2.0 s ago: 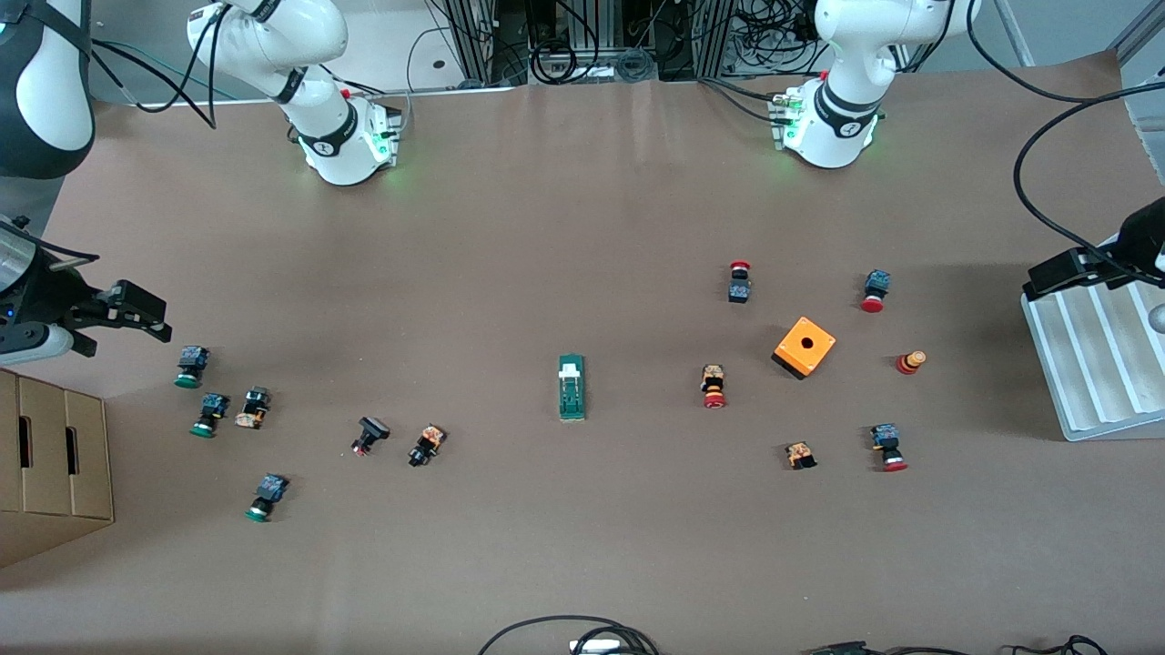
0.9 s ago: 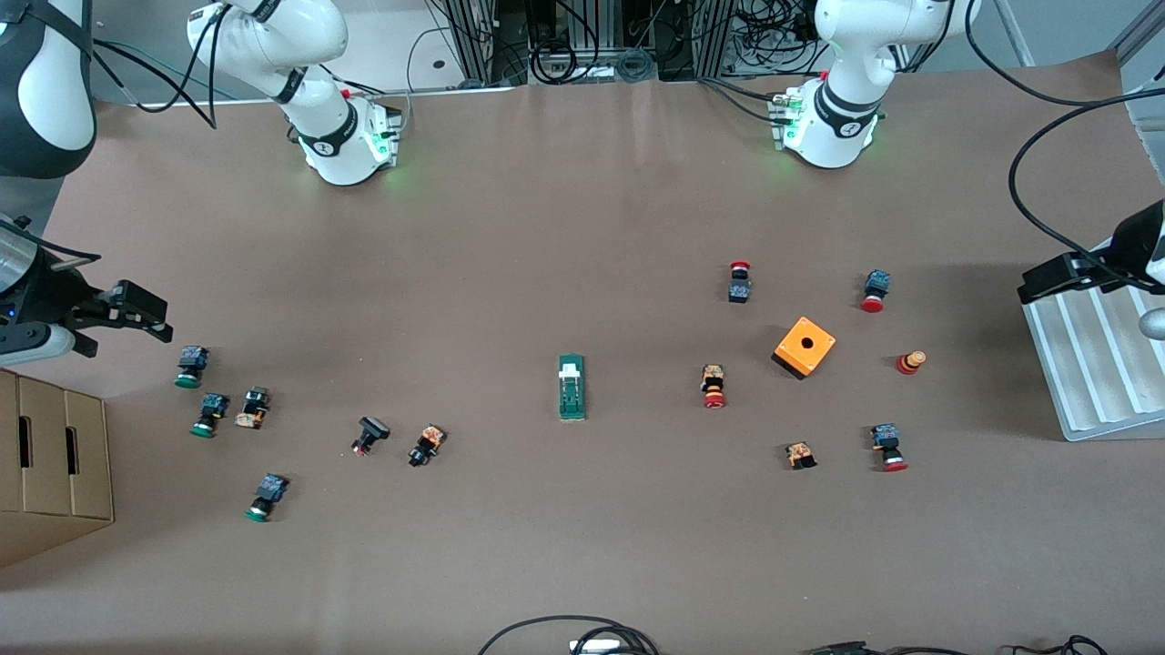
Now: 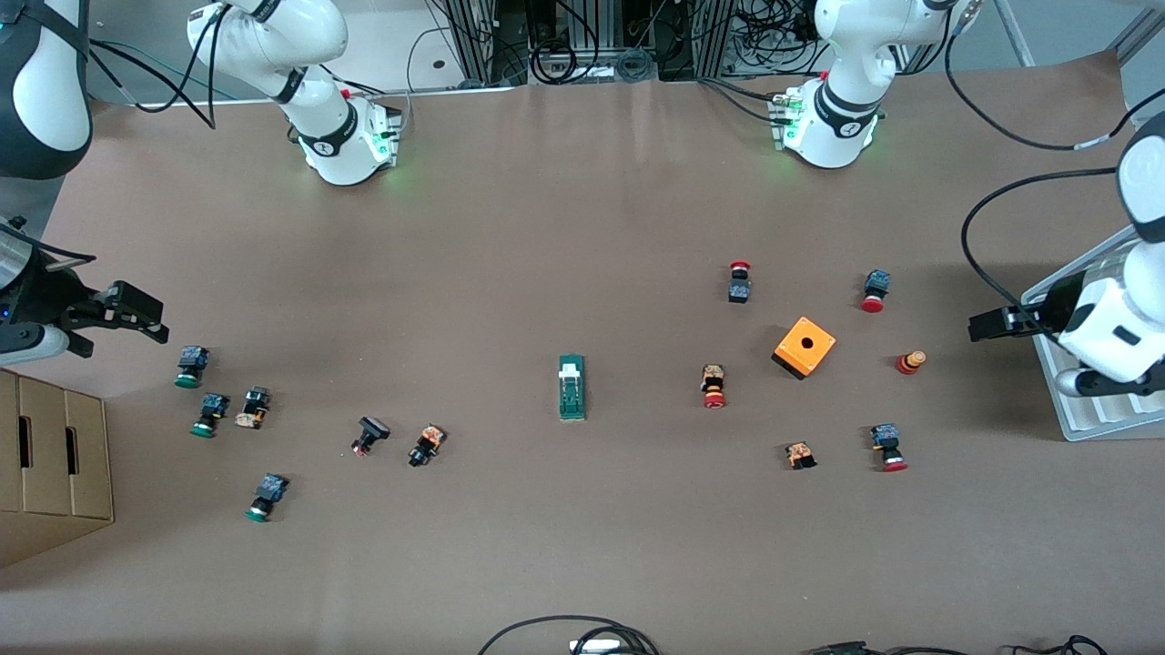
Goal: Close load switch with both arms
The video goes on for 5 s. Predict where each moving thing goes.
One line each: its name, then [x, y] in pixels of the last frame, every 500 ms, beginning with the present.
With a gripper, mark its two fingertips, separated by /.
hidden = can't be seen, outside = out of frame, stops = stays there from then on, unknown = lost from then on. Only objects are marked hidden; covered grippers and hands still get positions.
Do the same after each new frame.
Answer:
robot's left gripper: [974, 334]/[1042, 326] [922, 335]/[992, 334] [828, 351]/[900, 350] [699, 337]/[765, 329] [599, 332]/[660, 316] [554, 338]/[609, 319] [529, 338]/[583, 324] [525, 343]/[577, 334] [546, 347]/[594, 335] [544, 332]/[592, 319] [539, 335]/[587, 326]
robot's right gripper: [95, 351]/[164, 338] [94, 351]/[163, 339] [101, 351]/[169, 338] [140, 351]/[204, 339] [148, 353]/[211, 343] [180, 353]/[242, 346] [269, 352]/[326, 358] [328, 357]/[376, 378] [417, 348]/[452, 387] [483, 344]/[506, 392] [523, 342]/[537, 392]

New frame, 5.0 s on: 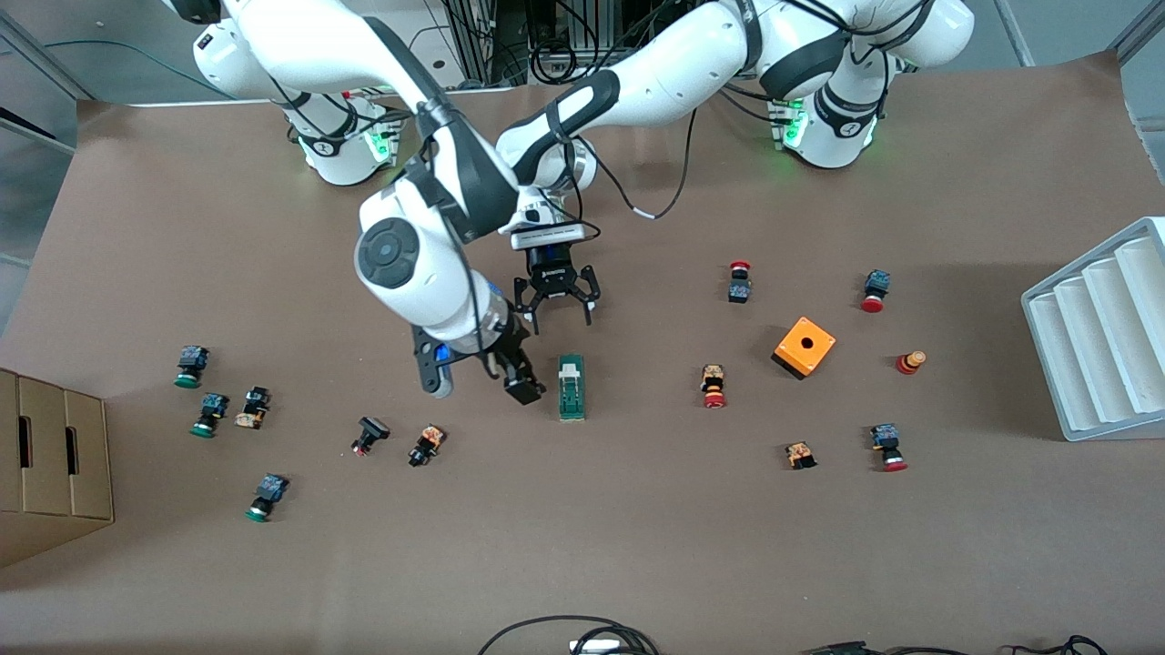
robot's left gripper: [540, 335]/[588, 327] [546, 339]/[593, 331] [550, 341]/[595, 333] [551, 344]/[596, 338] [553, 349]/[598, 342] [553, 352]/[598, 346] [552, 356]/[597, 350] [551, 358]/[592, 353] [555, 362]/[588, 358] stops
robot's right gripper: [526, 341]/[540, 391] [518, 355]/[527, 408] [543, 360]/[549, 410] [555, 368]/[560, 415] [566, 360]/[570, 400] [563, 364]/[565, 397] [568, 359]/[571, 389] [573, 353]/[576, 380] [573, 359]/[575, 383] stops

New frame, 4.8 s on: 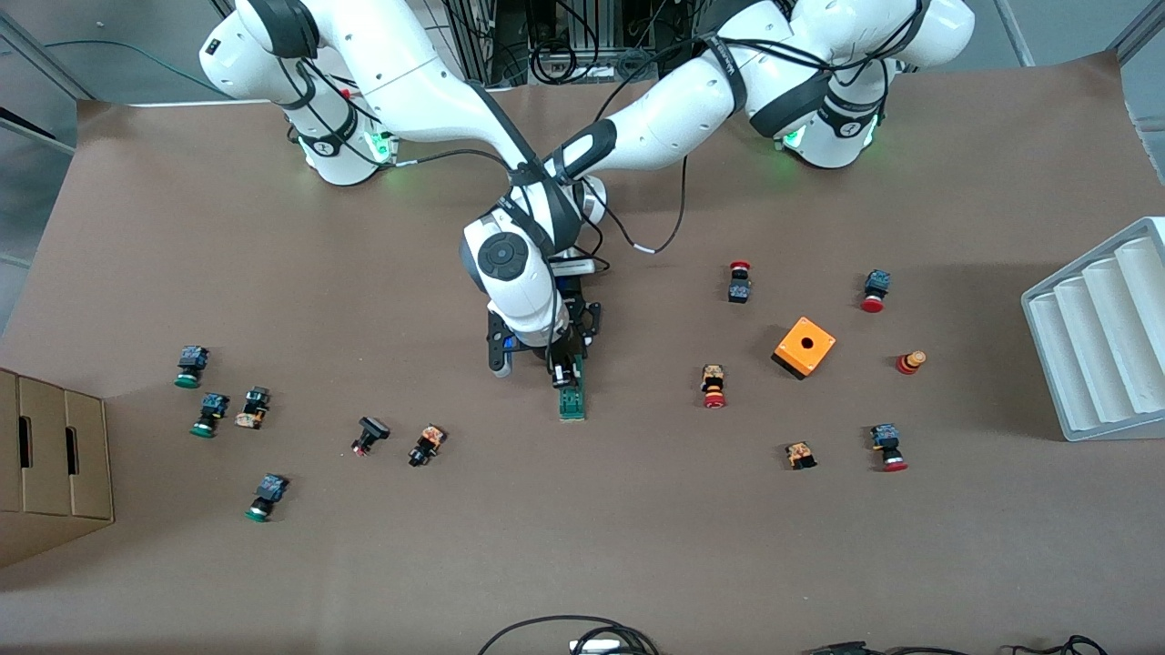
white load switch lever: [570, 373] [570, 374] [570, 374] [570, 378] [570, 384] [570, 390] [570, 399] [571, 409] stops
robot's right gripper: [572, 365]/[574, 386] [573, 366]/[574, 383] [572, 366]/[574, 383] [570, 379]/[570, 394] [570, 384]/[571, 397] [575, 387]/[575, 400] [578, 396]/[578, 408] [578, 405]/[578, 417] [576, 415]/[575, 427] [567, 419]/[564, 446] [485, 386]/[500, 437]

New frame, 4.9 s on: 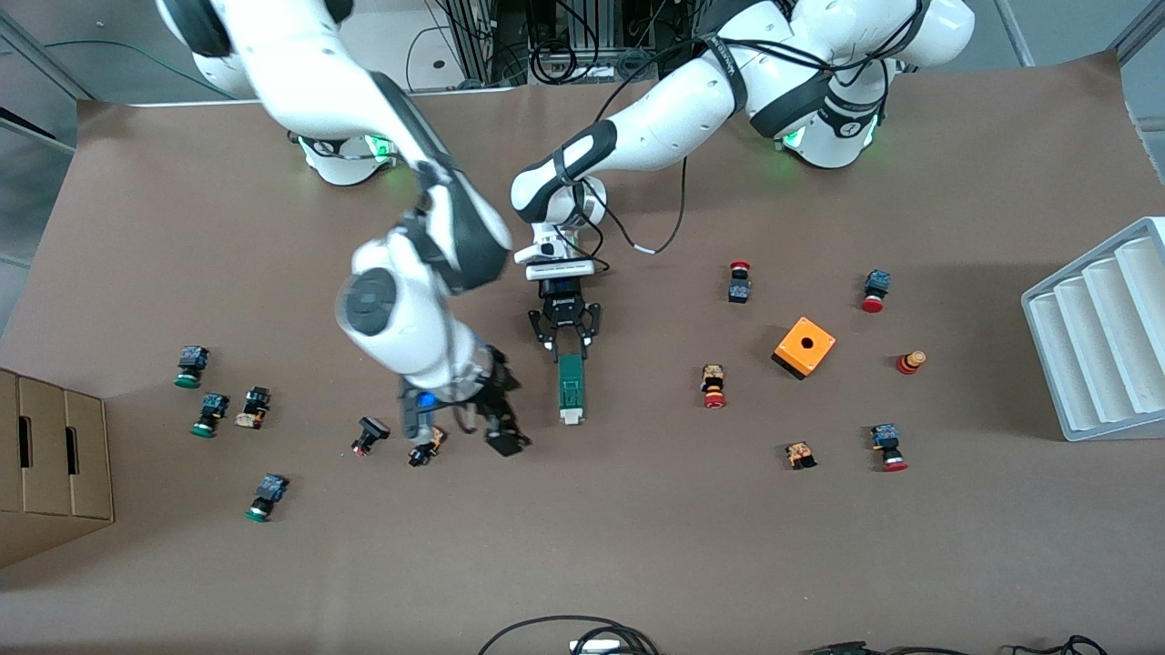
robot's left gripper: [557, 363]/[583, 360] [540, 360]/[582, 356] [541, 357]/[587, 349] [524, 335]/[574, 323] [513, 300]/[568, 287] [512, 269]/[570, 258] [547, 271]/[614, 263] [589, 266]/[664, 260] [666, 287]/[749, 287] [786, 321]/[873, 329] [886, 319]/[971, 320]
robot's right gripper: [511, 391]/[521, 442] [382, 362]/[414, 402] [197, 343]/[247, 350] [150, 336]/[213, 330] [150, 337]/[214, 329] [99, 342]/[166, 330] [103, 343]/[171, 328] [109, 335]/[174, 325] stops

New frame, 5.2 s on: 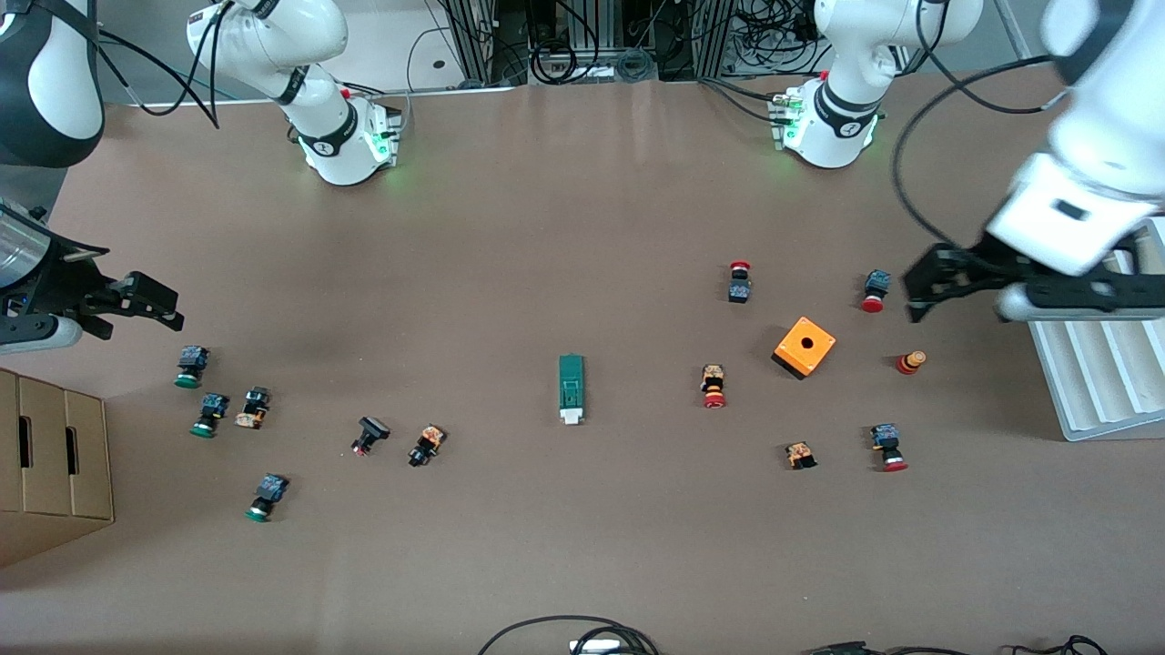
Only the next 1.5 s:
robot's left gripper: [918, 315]/[999, 314] [1022, 295]/[1099, 288] [1018, 282]/[1094, 275] [1051, 272]/[1126, 261]

